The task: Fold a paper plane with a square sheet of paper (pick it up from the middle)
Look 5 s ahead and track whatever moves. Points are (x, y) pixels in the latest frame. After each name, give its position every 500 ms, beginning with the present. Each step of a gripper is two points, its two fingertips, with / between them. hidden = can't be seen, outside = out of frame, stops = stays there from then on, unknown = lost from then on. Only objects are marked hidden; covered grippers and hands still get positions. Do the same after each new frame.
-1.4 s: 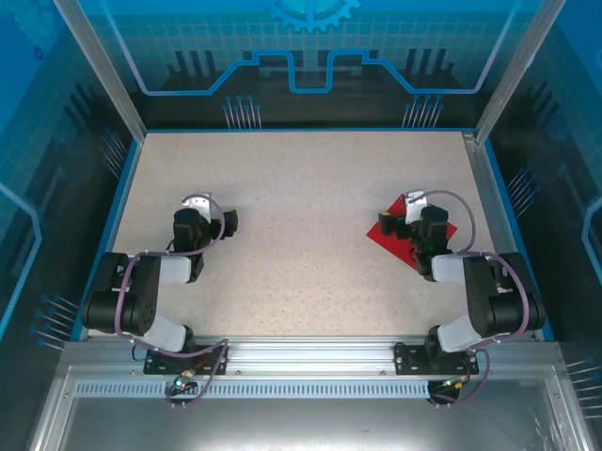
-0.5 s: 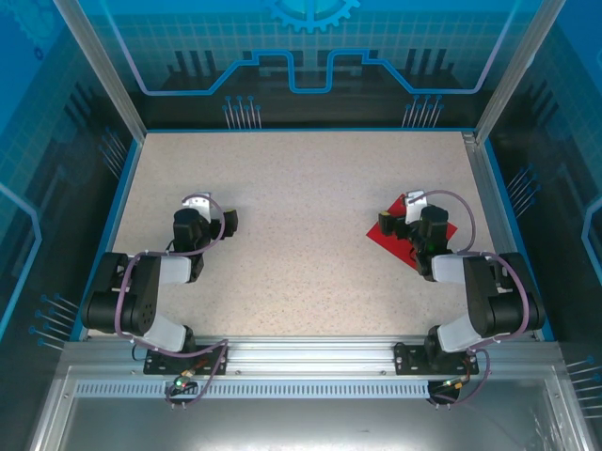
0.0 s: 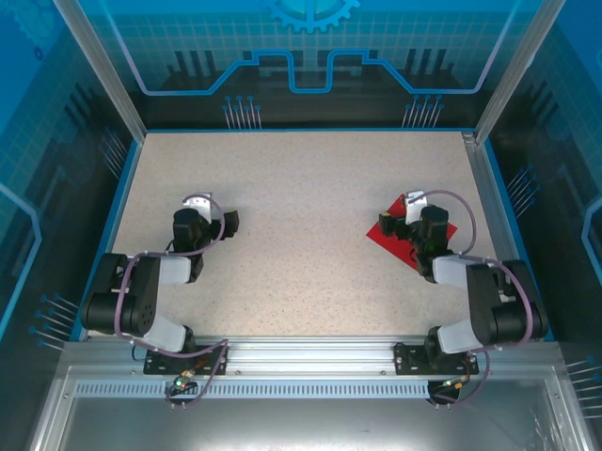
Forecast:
red square paper sheet: (412, 231) (403, 230) (393, 228) (384, 226) (367, 228) (359, 231) (345, 239) (338, 243) stops
robot's left gripper: (200, 211)/(231, 211) (195, 199)/(224, 190) (197, 219)/(219, 201) (204, 219)/(224, 199) (222, 221)/(239, 203) (249, 228)/(267, 213) (249, 225)/(267, 210) (254, 223)/(272, 209) (254, 220)/(270, 204) (265, 226)/(283, 213) (269, 231)/(287, 219)
robot's right gripper: (386, 213)/(417, 207) (384, 205)/(412, 216) (370, 214)/(394, 224) (337, 228)/(362, 231) (320, 234)/(345, 234) (346, 231)/(370, 239) (324, 238)/(346, 252) (329, 221)/(359, 225) (334, 229)/(358, 235) (323, 223)/(356, 221) (324, 242)/(355, 239)

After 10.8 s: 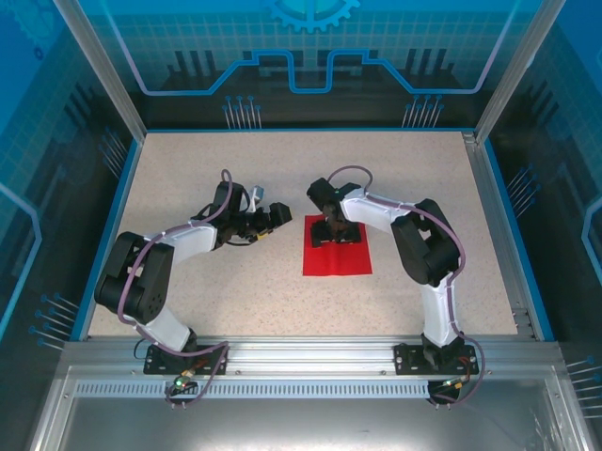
red square paper sheet: (337, 245) (332, 237) (321, 227) (319, 224) (322, 224) (324, 225) stops
robot's left gripper: (272, 230)/(292, 218) (272, 229)/(292, 217) (274, 214)/(292, 200) (289, 220)/(305, 206) (300, 225)/(315, 213) (308, 225)/(321, 214) (316, 222)/(319, 220) (319, 222)/(320, 220) (320, 224)/(321, 223) (317, 228)/(318, 227) (315, 230)/(316, 228)
robot's right gripper: (321, 245)/(348, 243) (329, 241)/(337, 241) (314, 211)/(321, 215) (319, 221)/(332, 229) (324, 218)/(336, 226) (327, 219)/(339, 227) (332, 220)/(345, 229) (338, 230)/(353, 240) (334, 218)/(346, 227) (335, 220)/(348, 228) (336, 224)/(346, 230)

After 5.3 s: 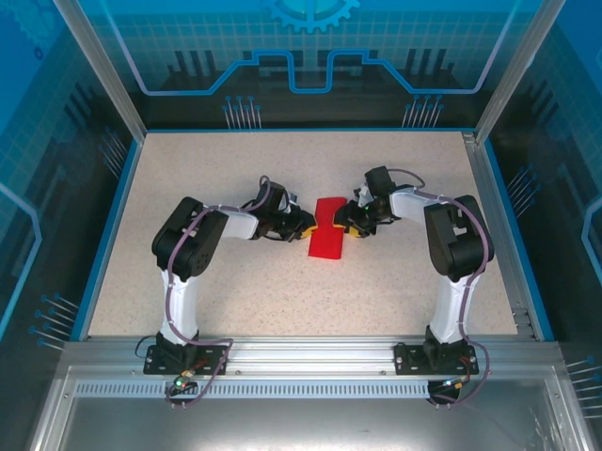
robot's left gripper: (314, 230)/(317, 227) (300, 225)/(309, 217) (293, 224)/(304, 216) (293, 224)/(304, 216) (293, 224)/(304, 217) (294, 224)/(304, 217) (294, 224)/(304, 218) (312, 217)/(312, 217) (317, 227)/(317, 227) stops

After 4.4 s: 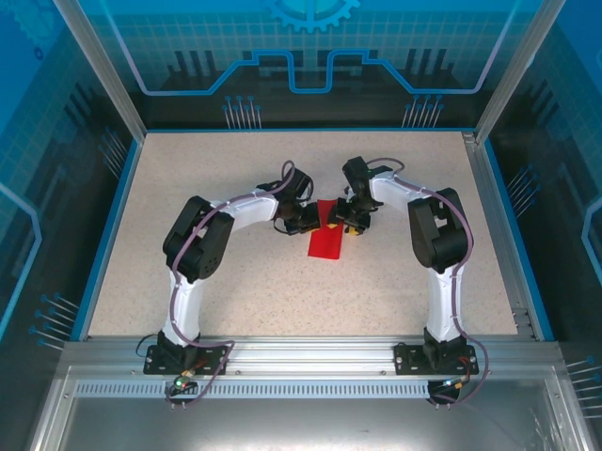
robot's right gripper: (333, 228)/(347, 233) (331, 225)/(347, 231) (335, 216)/(335, 216) (334, 230)/(334, 230) (339, 235)/(339, 235) (334, 230)/(334, 230) (337, 240)/(337, 240) (335, 247)/(335, 247) (335, 246)/(335, 246) (336, 256)/(336, 256) (336, 259)/(336, 259)

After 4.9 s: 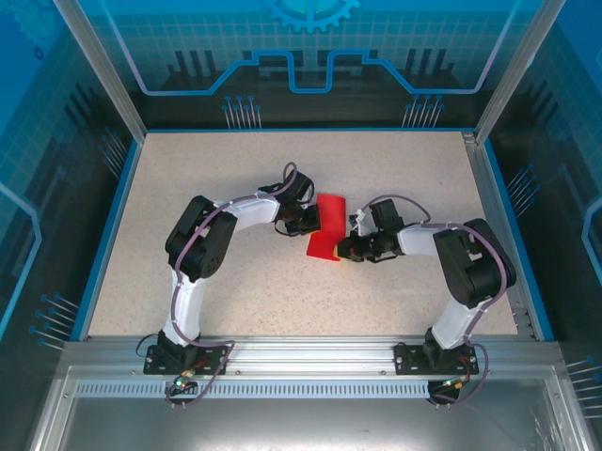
robot's right gripper: (335, 255)/(335, 255) (337, 250)/(337, 250) (341, 225)/(341, 225) (342, 221)/(342, 221) (343, 216)/(343, 216) (347, 206)/(347, 206) (349, 207)/(349, 207) (348, 205)/(348, 205) (353, 199)/(354, 200) (334, 238)/(335, 239) (334, 263)/(335, 263)

